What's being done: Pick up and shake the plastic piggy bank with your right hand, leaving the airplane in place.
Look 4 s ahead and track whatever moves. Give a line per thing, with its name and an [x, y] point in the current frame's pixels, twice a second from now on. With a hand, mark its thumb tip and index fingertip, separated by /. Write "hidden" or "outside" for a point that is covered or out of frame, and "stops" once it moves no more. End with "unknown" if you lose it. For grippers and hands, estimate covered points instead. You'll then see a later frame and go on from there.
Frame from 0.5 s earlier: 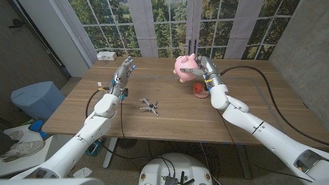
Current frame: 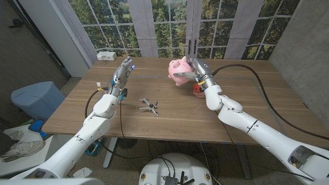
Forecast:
pink plastic piggy bank: [180, 71] [179, 75] [177, 78] [176, 81] [175, 81] [176, 81] stops
right robot hand: [174, 75]/[186, 63] [172, 78]/[183, 66] [170, 82]/[179, 69] [170, 85]/[178, 71] [170, 86]/[177, 72] [171, 84]/[178, 70] [172, 80]/[180, 68] [172, 75]/[181, 67] [178, 66]/[182, 65]

